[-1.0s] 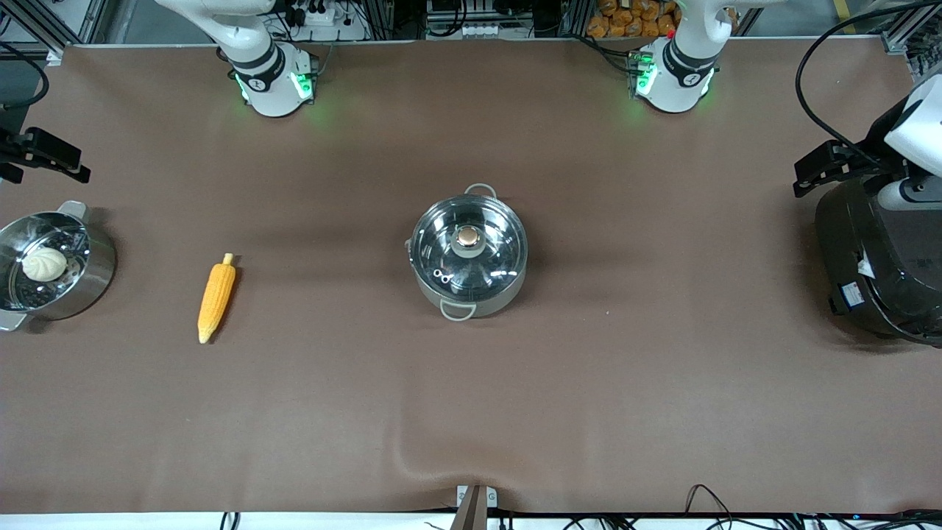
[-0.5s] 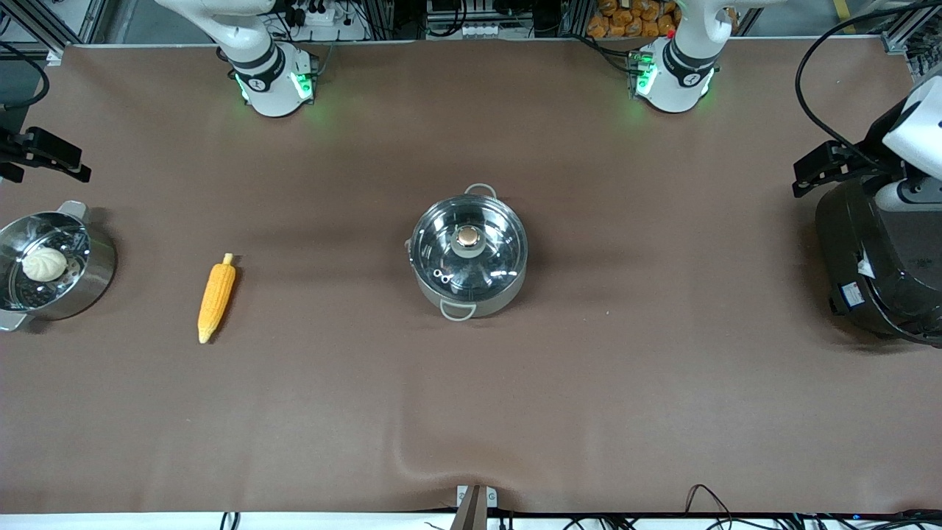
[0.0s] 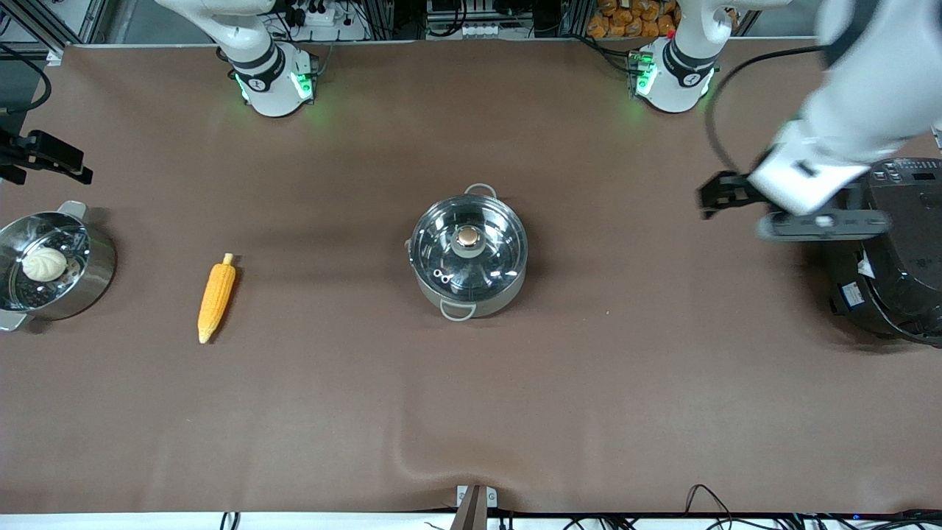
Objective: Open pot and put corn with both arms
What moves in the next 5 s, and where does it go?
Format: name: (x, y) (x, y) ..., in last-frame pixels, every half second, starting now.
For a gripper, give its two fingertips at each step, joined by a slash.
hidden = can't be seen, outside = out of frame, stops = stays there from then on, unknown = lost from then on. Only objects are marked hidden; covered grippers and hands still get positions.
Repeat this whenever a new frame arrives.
yellow corn cob: (216, 299) (216, 299) (216, 299) (216, 299) (216, 299) (216, 299) (216, 299) (217, 296) (217, 290) (237, 278) (322, 243)
glass pot lid with knob: (468, 244) (468, 244) (468, 244) (468, 244) (468, 244) (468, 244) (468, 244) (521, 245) (616, 246) (689, 251) (681, 270)
robot's left gripper: (705, 215)/(764, 214) (552, 246)/(600, 225) (475, 251)/(514, 225) (459, 252)/(496, 227) (451, 251)/(486, 228) (455, 251)/(483, 232) (460, 249)/(478, 237) (468, 232)/(489, 220) (590, 224)/(617, 215) (695, 262)/(720, 254) (676, 275)/(697, 269)
robot's right gripper: (28, 179)/(89, 179) (34, 185)/(95, 184) (47, 198)/(105, 197) (101, 252)/(150, 252) (157, 293)/(197, 295) (181, 292)/(219, 294) (193, 290)/(228, 292) (198, 287)/(233, 289) (211, 286)/(228, 287) (221, 259)/(237, 256) (294, 229)/(312, 221)

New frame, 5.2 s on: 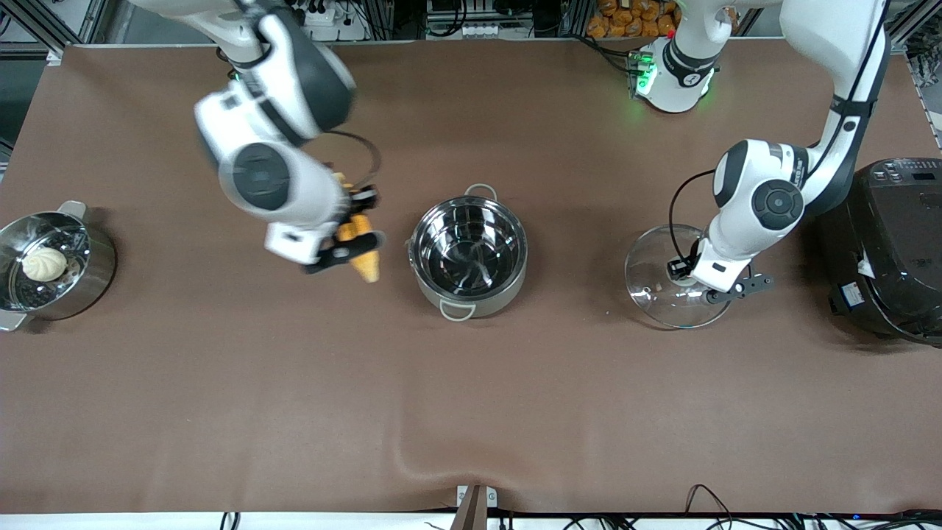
yellow corn cob: (355, 230) (426, 253) (454, 257) (461, 253) stops
robot's left gripper: (677, 277)/(697, 271) (679, 281)/(699, 275) (676, 285)/(706, 276) (710, 296)/(753, 281) (768, 269)/(820, 254) (783, 242)/(839, 227) (784, 237)/(842, 226) (783, 226)/(843, 218) (765, 204)/(828, 199) stops
robot's right gripper: (343, 219)/(361, 212) (409, 243)/(425, 235) (431, 242)/(446, 233) (444, 248)/(457, 238) (447, 248)/(460, 238) (438, 252)/(471, 230) (420, 261)/(457, 242) (338, 256)/(384, 239) (227, 260)/(276, 244) (199, 255)/(247, 246) (179, 239)/(228, 232)

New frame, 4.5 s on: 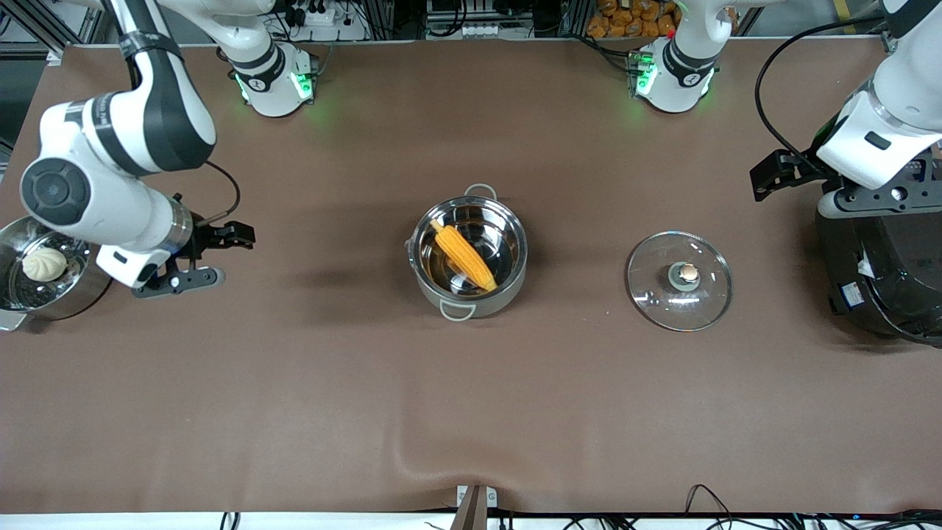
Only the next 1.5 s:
robot's right gripper: (199, 254)/(247, 245) (175, 238)/(224, 232) (92, 206)/(148, 205) (25, 172)/(85, 169)

